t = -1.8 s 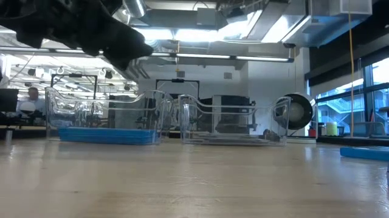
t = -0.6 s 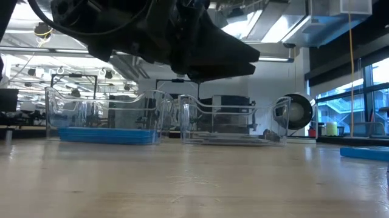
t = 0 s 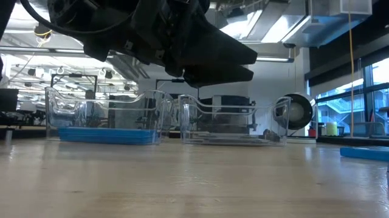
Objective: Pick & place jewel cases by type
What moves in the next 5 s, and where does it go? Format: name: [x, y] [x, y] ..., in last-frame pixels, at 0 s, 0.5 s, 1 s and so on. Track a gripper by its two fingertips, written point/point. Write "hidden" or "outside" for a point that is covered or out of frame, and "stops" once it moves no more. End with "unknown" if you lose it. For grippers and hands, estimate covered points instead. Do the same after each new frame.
clear jewel case with black insert: hidden hidden [380, 170] [357, 169] [320, 167] [284, 163] [281, 163] [277, 163] [279, 163] [282, 164] [285, 164]
robot's left gripper: [252, 75]/[255, 59] [249, 85]/[249, 72] [234, 112]/[228, 106] [226, 120]/[217, 120] [209, 142]/[196, 156] [209, 139]/[188, 163] [208, 141]/[183, 168] [202, 146]/[176, 172] [165, 163]/[144, 171] [182, 177]/[172, 185] [197, 161]/[186, 176]
robot's right gripper: outside outside outside outside outside/[382, 164] [354, 166]/[324, 153] [335, 164]/[308, 154] [336, 164]/[308, 155] [339, 165]/[311, 156] stops

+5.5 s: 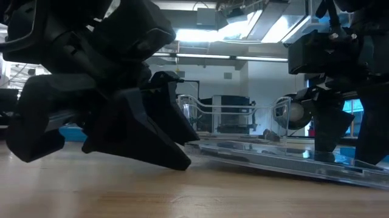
clear jewel case with black insert: [289, 161] [282, 149] [276, 137] [271, 127] [275, 124] [272, 121] [261, 114] [250, 108] [244, 88] [243, 71] [237, 88]
robot's left gripper: [205, 146]/[196, 164] [210, 122]/[208, 140] [209, 117]/[208, 135] [217, 102]/[216, 122] [220, 105]/[216, 122] [215, 106]/[213, 115] [209, 101]/[208, 108] [206, 83]/[205, 89] [205, 77]/[204, 81] [215, 43]/[215, 46] [220, 75]/[220, 78]
robot's right gripper: [343, 165]/[310, 156] [344, 165]/[310, 157] [344, 165]/[310, 156] [345, 165]/[311, 157] [347, 166]/[311, 157] [348, 166]/[311, 157] [357, 163]/[320, 156] [352, 84]/[332, 91] [356, 79]/[334, 88] [355, 79]/[333, 88] [352, 79]/[331, 87]

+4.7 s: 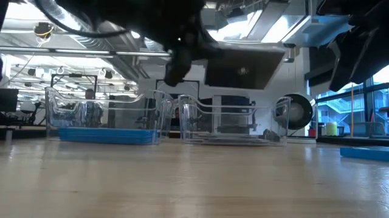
clear jewel case with black insert: [244, 65] [233, 103] [231, 110] [233, 113] [232, 121] [230, 132] stops
translucent blue disc case: [377, 154] [377, 154] [377, 154] [377, 154] [377, 154] [376, 154] [372, 155] [352, 157] [313, 161] [288, 163] [282, 163]
robot's left gripper: [222, 50]/[222, 53] [217, 86]/[217, 88] [215, 93]/[215, 95] [216, 92]/[216, 96] [213, 82]/[213, 91] [220, 80]/[220, 87] [225, 67]/[218, 66] [214, 79]/[205, 78] [204, 100]/[192, 102] [185, 134]/[170, 142] [190, 129]/[177, 142]
robot's right gripper: [352, 79]/[332, 87] [352, 79]/[331, 87] [352, 78]/[331, 87] [352, 78]/[331, 87] [365, 78]/[343, 91] [377, 98]/[375, 104] outside [381, 137]/[371, 151] [298, 145]/[286, 160] [249, 133]/[232, 144] [287, 117]/[271, 121]

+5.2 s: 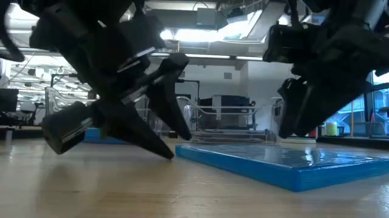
translucent blue disc case: [282, 163] [282, 164] [282, 164] [286, 165] [298, 167] [294, 132] [279, 106] [222, 54] [152, 40] [115, 95] [115, 99]
robot's left gripper: [188, 140]/[172, 156] [199, 142]/[184, 161] [196, 159]/[180, 178] [186, 169]/[168, 187] [201, 157]/[184, 176] [214, 138]/[203, 154] [202, 126]/[199, 130] [184, 44]/[183, 47] [123, 39]/[122, 41] [95, 83]/[94, 85] [102, 83]/[99, 87]
robot's right gripper: [293, 130]/[279, 132] [294, 130]/[279, 141] [294, 135]/[281, 151] [293, 135]/[282, 152] [300, 128]/[288, 152] [303, 130]/[291, 154] [306, 134]/[294, 156] [301, 103]/[292, 124] [302, 108]/[294, 126] [294, 107]/[288, 123] [294, 107]/[288, 123]

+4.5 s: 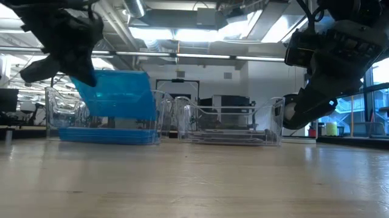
translucent blue disc case: [115, 95] [115, 99] [115, 102] [114, 104] [111, 126] stops
robot's left gripper: [95, 83]/[94, 85] [102, 83]/[99, 87] [104, 82]/[98, 89] [109, 76]/[100, 86] [115, 67]/[106, 73] [129, 29]/[125, 21] [111, 20]/[106, 10] [113, 46]/[114, 40] [108, 63]/[109, 58] [104, 60]/[105, 54] [109, 61]/[108, 55]
robot's right gripper: [294, 107]/[288, 123] [294, 107]/[288, 123] [295, 108]/[289, 124] [297, 108]/[290, 124] [308, 109]/[296, 125] [309, 72]/[283, 95] [324, 38]/[297, 61] [296, 61]/[284, 75] [302, 51]/[289, 67] [309, 53]/[297, 68] [312, 52]/[300, 65]

